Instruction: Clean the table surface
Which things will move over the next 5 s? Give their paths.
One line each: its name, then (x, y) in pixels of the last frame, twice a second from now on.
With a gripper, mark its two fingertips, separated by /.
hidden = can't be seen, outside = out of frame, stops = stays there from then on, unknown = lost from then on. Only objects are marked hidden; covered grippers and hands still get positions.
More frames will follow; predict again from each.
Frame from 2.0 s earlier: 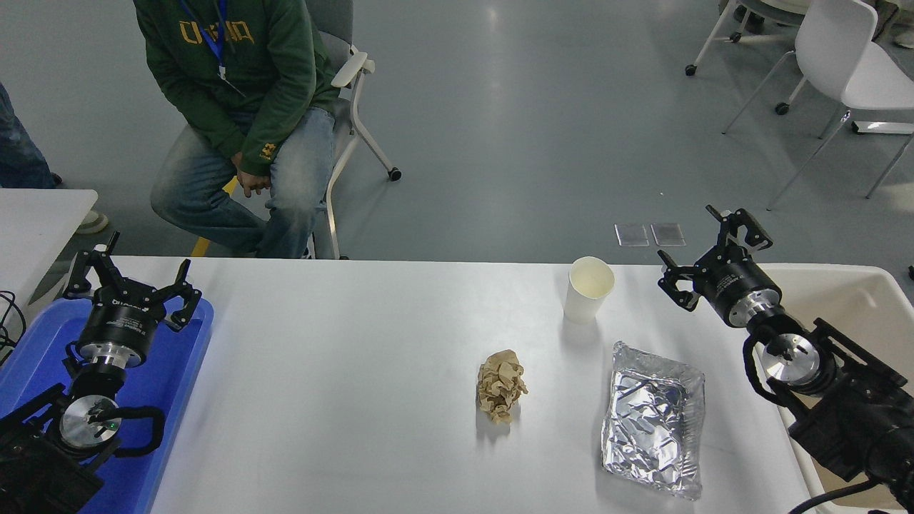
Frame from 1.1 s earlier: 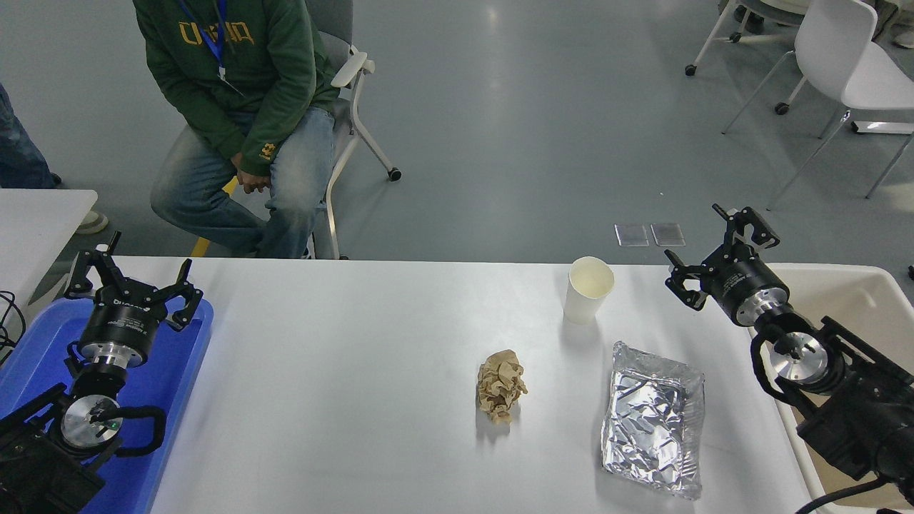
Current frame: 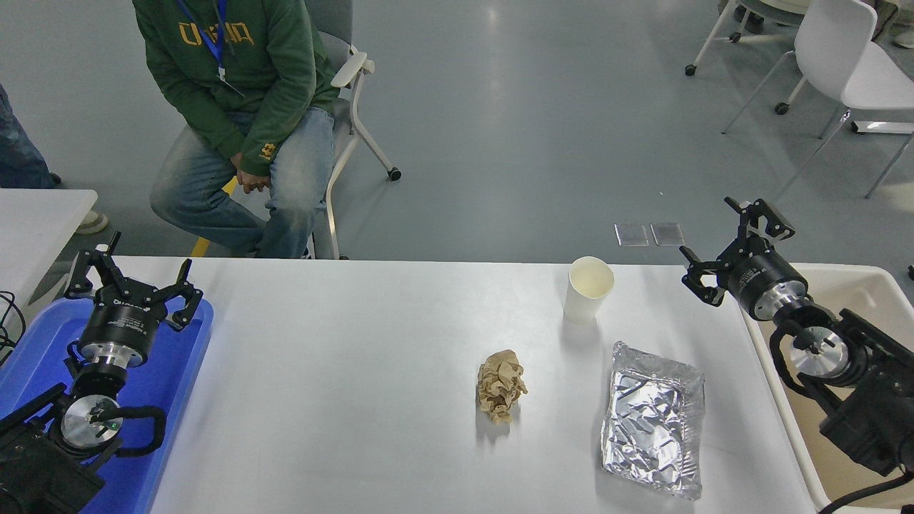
robot's right gripper: (732, 195)/(688, 239) (695, 178)/(672, 229) (619, 207)/(630, 247) (580, 276)/(613, 292) (575, 271)/(613, 281) (583, 266)/(624, 274) (581, 278)/(621, 282) (582, 283)/(623, 285) (592, 285)/(633, 286) (597, 288)/(637, 288) (608, 293)/(608, 293)

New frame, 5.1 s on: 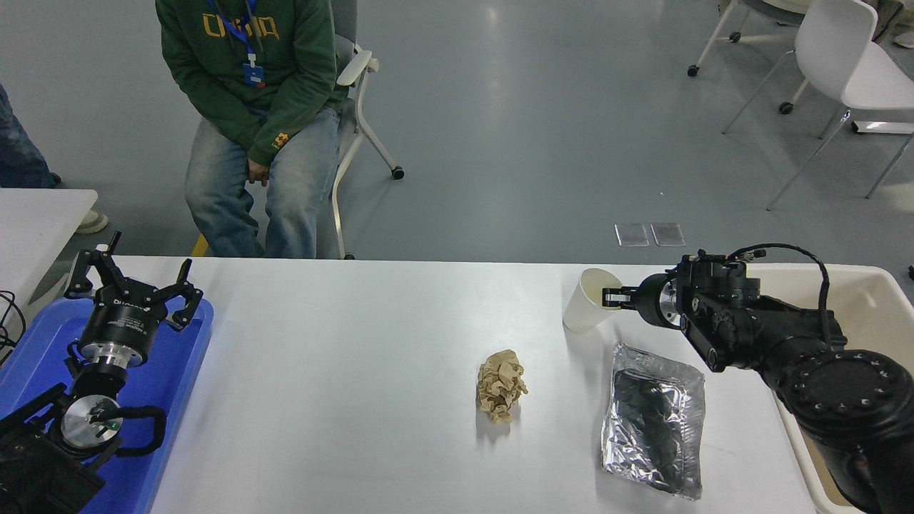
white paper cup: (591, 300) (592, 288) (581, 275) (582, 244) (620, 206) (647, 187) (652, 185) (667, 184) (687, 180) (712, 171) (787, 151)
robot's right gripper: (606, 295)/(606, 295) (601, 286)/(601, 286) (589, 275)/(589, 275) (578, 249)/(578, 249) (637, 207)/(637, 207) (661, 190)/(661, 190) (659, 192)/(659, 192) (679, 187)/(679, 187) (701, 186)/(701, 186) (715, 182)/(715, 182) (795, 150)/(795, 150)

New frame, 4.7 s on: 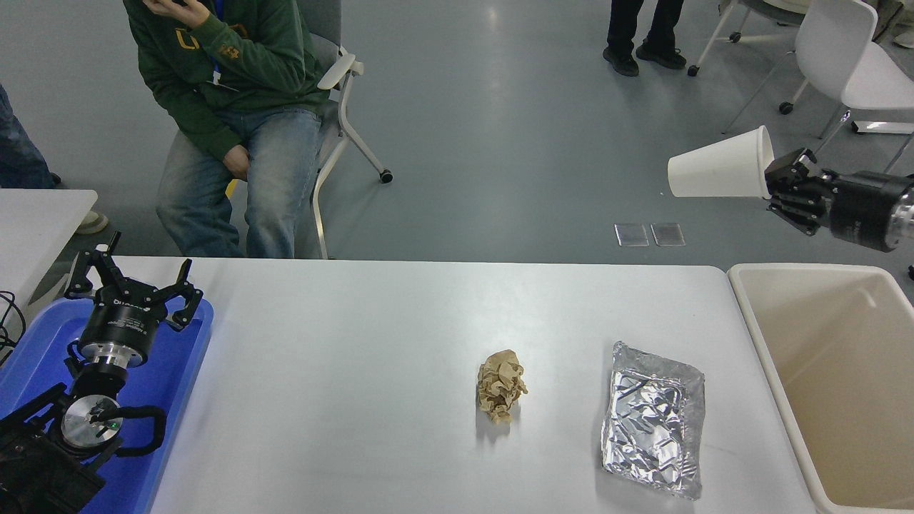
white paper cup: (723, 166) (823, 143) (904, 158) hidden (911, 240) (899, 257) (884, 284) (876, 299) hidden hidden hidden
robot's right gripper: (735, 171)/(735, 171) (844, 146)/(844, 146) outside outside outside outside (912, 291)/(912, 291) (896, 304)/(901, 308) (870, 290)/outside (869, 286)/outside (870, 276)/outside

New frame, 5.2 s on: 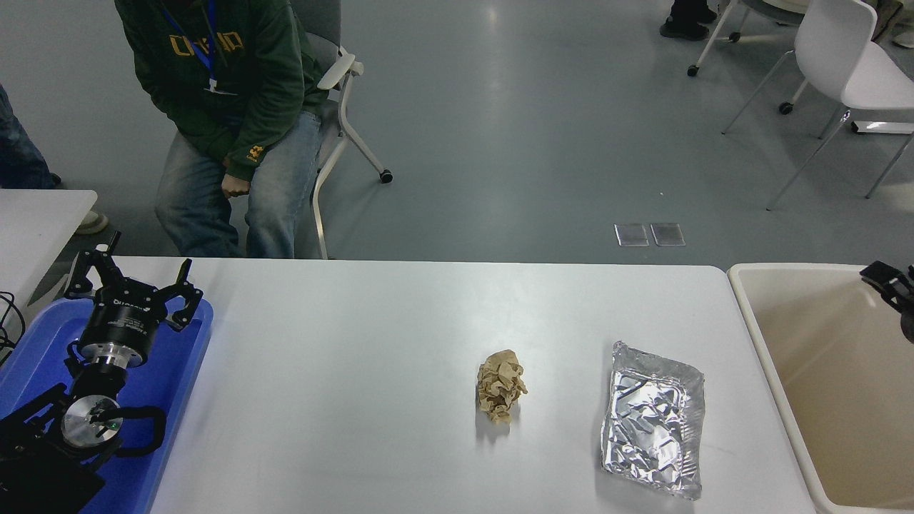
robot's right gripper: (870, 272)/outside (836, 247)/(863, 295) (795, 202)/(797, 256) (753, 195)/(729, 250) (692, 203)/(653, 251) (665, 199)/(620, 242) (665, 202)/(619, 244) (664, 201)/(621, 245) (668, 202)/(628, 247) (678, 201)/(640, 248) (700, 196)/(683, 247)

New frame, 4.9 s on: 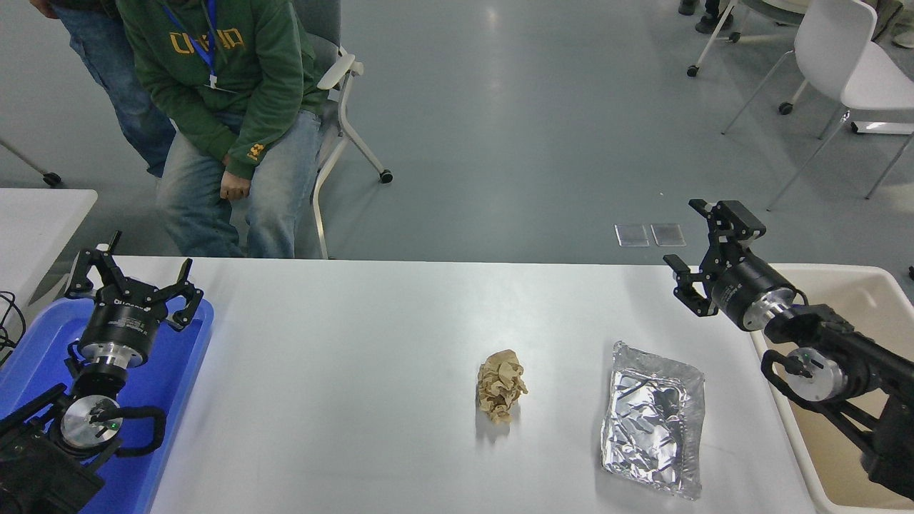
robot's right gripper: (697, 196)/(673, 246) (742, 206)/(746, 253) (772, 216)/(781, 261) (744, 281)/(777, 306) (718, 367)/(762, 366) (678, 403)/(724, 393) (679, 415)/(728, 409) (664, 419)/(714, 421) (661, 421)/(705, 424) (673, 423)/(673, 423) (676, 421)/(676, 421)

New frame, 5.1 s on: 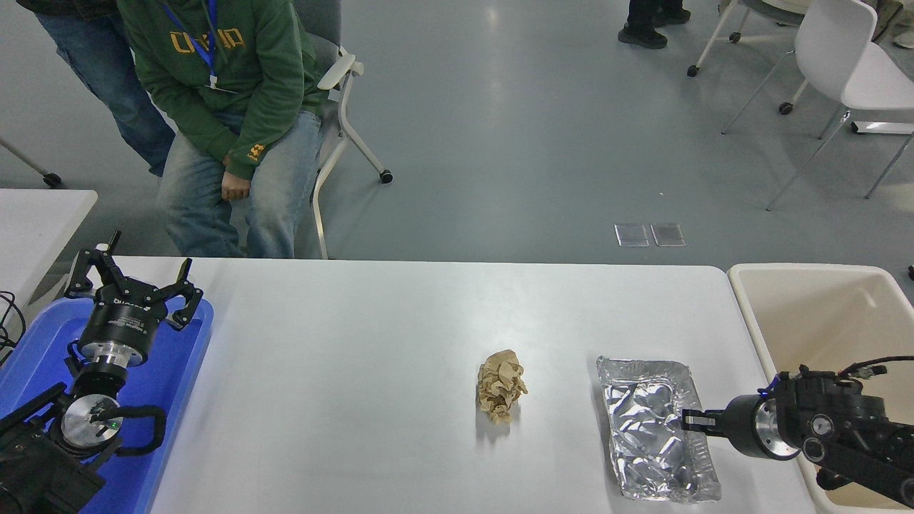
aluminum foil tray: (657, 430) (665, 418) (707, 354) (751, 295) (777, 263) (782, 258) (787, 256) (793, 252) (818, 235) (854, 225) (889, 240)
robot's right gripper: (676, 420)/(676, 420) (686, 409)/(686, 409) (724, 356)/(724, 356) (776, 280)/(776, 280) (795, 255)/(795, 255) (800, 249)/(800, 249) (805, 248)/(805, 248) (807, 247)/(807, 247) (838, 233)/(838, 233) (899, 227)/(899, 227) outside

